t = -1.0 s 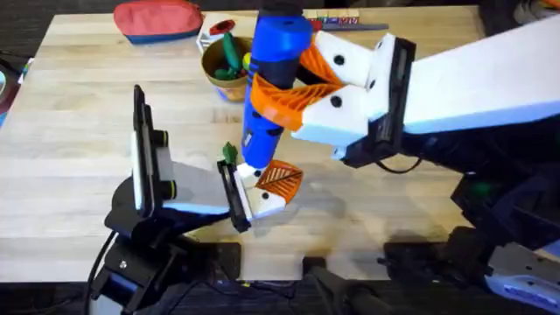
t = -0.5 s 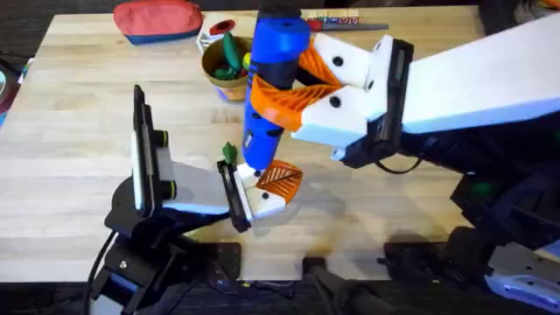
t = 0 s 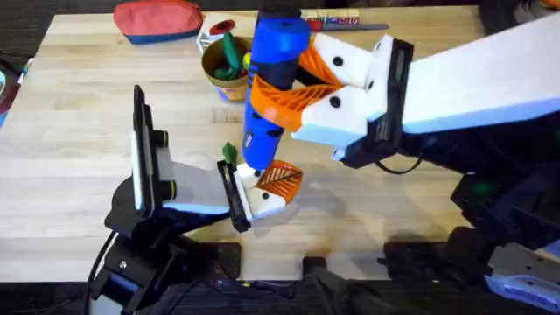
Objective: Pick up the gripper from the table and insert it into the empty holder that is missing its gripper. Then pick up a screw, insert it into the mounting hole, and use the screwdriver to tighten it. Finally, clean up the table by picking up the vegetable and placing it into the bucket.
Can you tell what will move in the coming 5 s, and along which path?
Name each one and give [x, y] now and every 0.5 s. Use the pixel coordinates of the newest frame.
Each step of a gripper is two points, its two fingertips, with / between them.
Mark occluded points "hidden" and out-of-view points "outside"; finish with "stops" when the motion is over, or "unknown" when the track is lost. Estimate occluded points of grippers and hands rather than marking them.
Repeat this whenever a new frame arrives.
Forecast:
blue electric screwdriver: [270, 88] [271, 88] [272, 89] [272, 90] [267, 91] [294, 62] [339, 45] hidden [372, 75] stops
left gripper: [302, 171]/[303, 173] [302, 170]/[302, 173] [301, 170]/[302, 173] [301, 170]/[302, 173] [301, 170]/[302, 173] [301, 170]/[302, 173] [301, 169]/[302, 172] [301, 169]/[302, 172] [296, 160]/[307, 183] [256, 137]/[286, 152] [216, 115]/[264, 121]
right gripper: [252, 89]/[277, 55] [253, 90]/[278, 56] [254, 90]/[279, 56] [254, 90]/[279, 57] [249, 89]/[273, 56] [279, 55]/[310, 22] [323, 46]/[339, 18] [353, 82]/[360, 60] [339, 94]/[367, 38] [354, 73]/[398, 28] [369, 53]/[430, 19]

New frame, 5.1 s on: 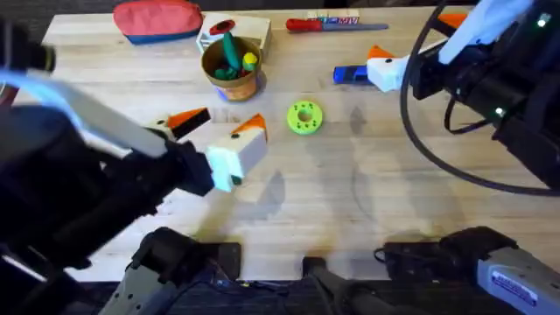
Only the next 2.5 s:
green toy vegetable: [232, 164] [232, 164] [233, 164] [236, 151] [233, 90] [229, 49]
left gripper: [208, 110]/[260, 115] [189, 146]/[255, 144] [204, 156]/[258, 153] [226, 149]/[245, 147] [223, 88]/[242, 85] [219, 48]/[237, 45]
right gripper: [372, 49]/[437, 17] [343, 91]/[383, 70] stops

